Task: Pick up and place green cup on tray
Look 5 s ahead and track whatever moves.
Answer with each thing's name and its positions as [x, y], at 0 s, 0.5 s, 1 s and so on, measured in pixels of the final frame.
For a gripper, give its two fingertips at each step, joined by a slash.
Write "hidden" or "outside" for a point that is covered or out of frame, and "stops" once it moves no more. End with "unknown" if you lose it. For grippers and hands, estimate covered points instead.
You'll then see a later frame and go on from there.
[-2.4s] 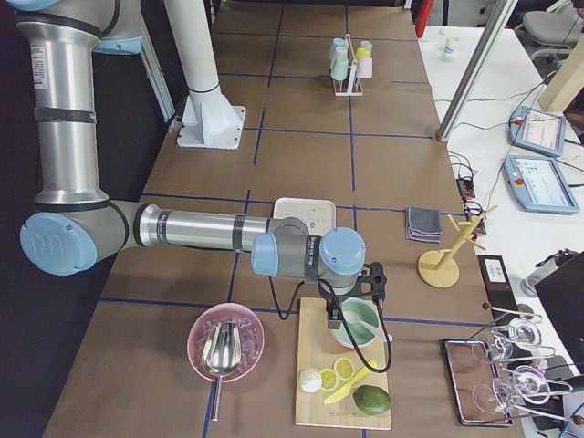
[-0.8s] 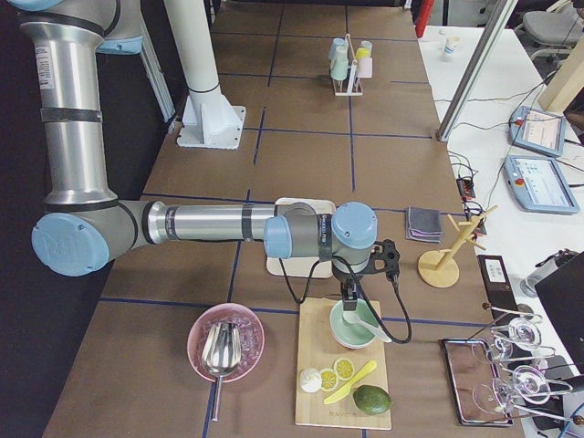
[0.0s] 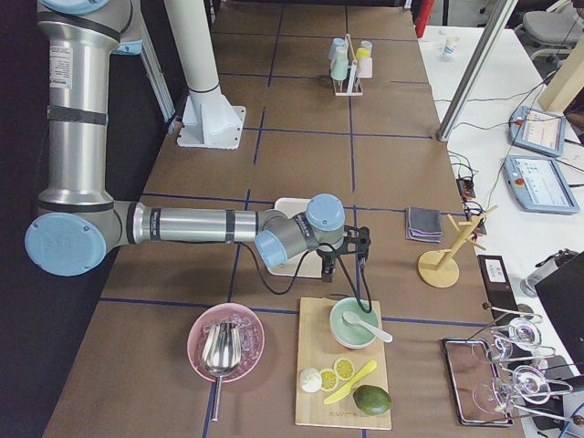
cream rectangular tray: [302, 236] [302, 236] [302, 236] [302, 236] [302, 236] [304, 233] [307, 229] [313, 218] [330, 186] [327, 157] [320, 131]
robot's right gripper: [332, 248]/[329, 276] [317, 252]/[314, 278] [307, 256]/[304, 281] [301, 261]/[298, 285] [299, 264]/[297, 285] [297, 274]/[297, 277] [298, 272]/[298, 273] [306, 252]/[306, 253] [320, 219]/[320, 221] [329, 183]/[328, 185] [314, 157]/[314, 158]

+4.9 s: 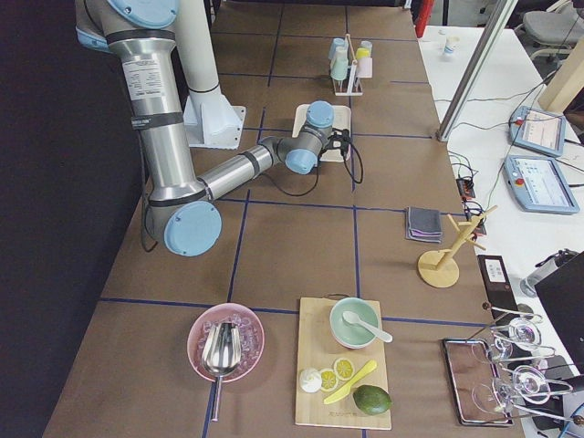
cream rectangular tray: [321, 132] [310, 124] [307, 125] stops
robot's left gripper: outside outside outside outside outside outside outside outside [332, 1]/[315, 14] [331, 13]/[314, 20] [337, 29]/[321, 29]
robot's right gripper: [317, 160]/[317, 161] [304, 146]/[303, 147] [301, 145]/[301, 146] [303, 140]/[302, 150] [312, 130]/[309, 149] [323, 134]/[319, 153] [330, 152]/[327, 172] [334, 172]/[334, 192] [336, 190]/[337, 211] [335, 197]/[338, 218] [335, 197]/[337, 219]

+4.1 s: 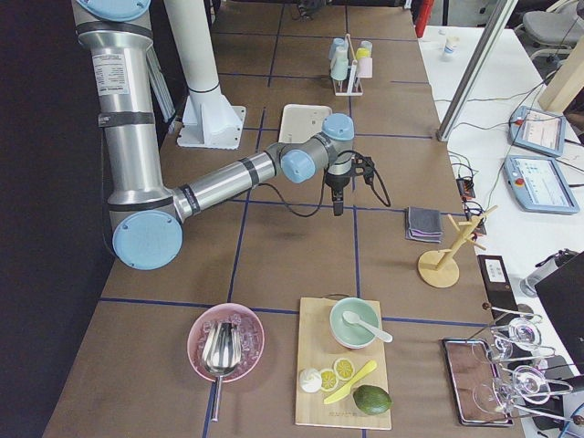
robot's left gripper: [331, 4]/[314, 16] [333, 15]/[316, 21] [336, 32]/[321, 31] [334, 49]/[321, 43] [337, 61]/[325, 52] [340, 68]/[328, 58] [344, 69]/[333, 60] [348, 69]/[337, 60] [349, 69]/[337, 60] stops

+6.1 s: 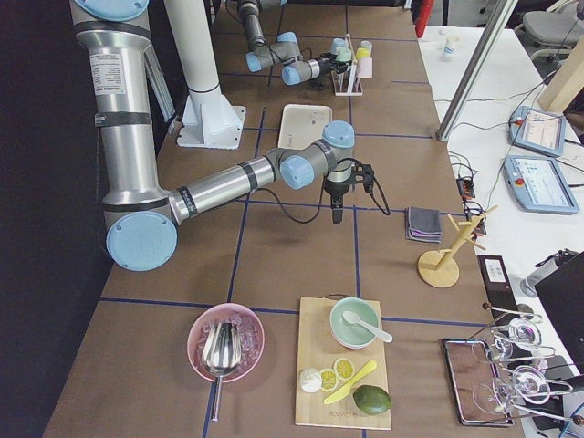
green cup: [342, 59] [342, 54] [341, 46] [341, 36] [340, 27] [333, 41] [326, 55] [327, 70] [328, 84] [322, 94] [318, 102]
robot's left gripper: [351, 60]/[343, 54] [350, 55]/[342, 49] [350, 50]/[341, 45] [349, 44]/[341, 39] [349, 27]/[340, 25] [342, 32]/[332, 36] [335, 49]/[323, 59] [335, 67]/[324, 78] [336, 83]/[325, 92] [331, 97]/[321, 103] [321, 108]/[310, 114]

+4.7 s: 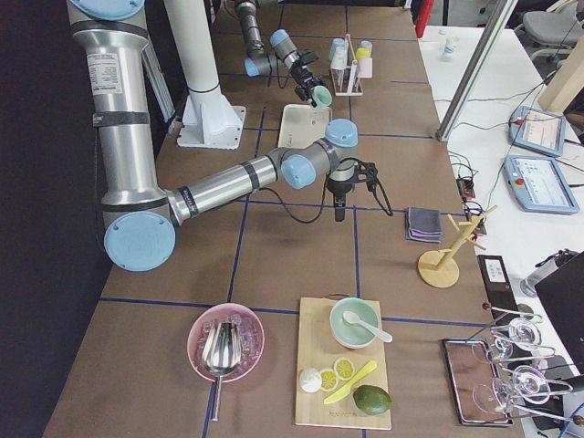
green cup: [320, 98] [318, 103] [315, 109] [313, 114] [313, 115] [312, 116] [312, 118] [312, 123] stops
robot's left gripper: [327, 100]/[317, 106] [320, 110]/[309, 115] [321, 112]/[311, 118] [320, 116]/[310, 122] [320, 117]/[310, 123] [320, 117]/[310, 123] [321, 115]/[309, 122] [323, 112]/[309, 120] [337, 97]/[322, 104] [361, 58]/[346, 65] [382, 6]/[372, 10]

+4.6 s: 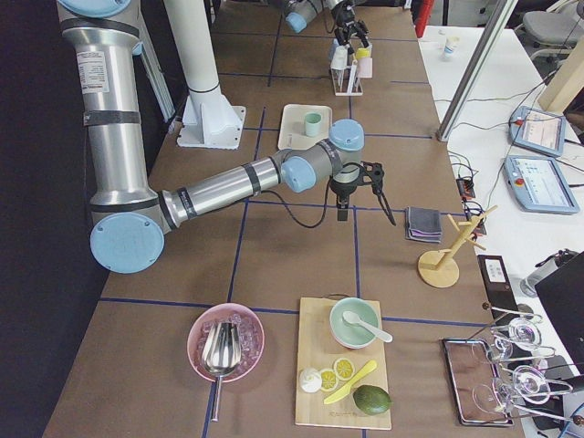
robot's left gripper: [368, 45]/[354, 51] outside outside outside outside outside stops
robot's right gripper: [342, 195]/[342, 219] [345, 193]/[345, 218] [348, 193]/[347, 219] [351, 205]/[352, 231] [350, 253]/[355, 284] [338, 281]/[344, 315] [334, 286]/[339, 320] [331, 288]/[335, 322] [330, 290]/[333, 325] stops

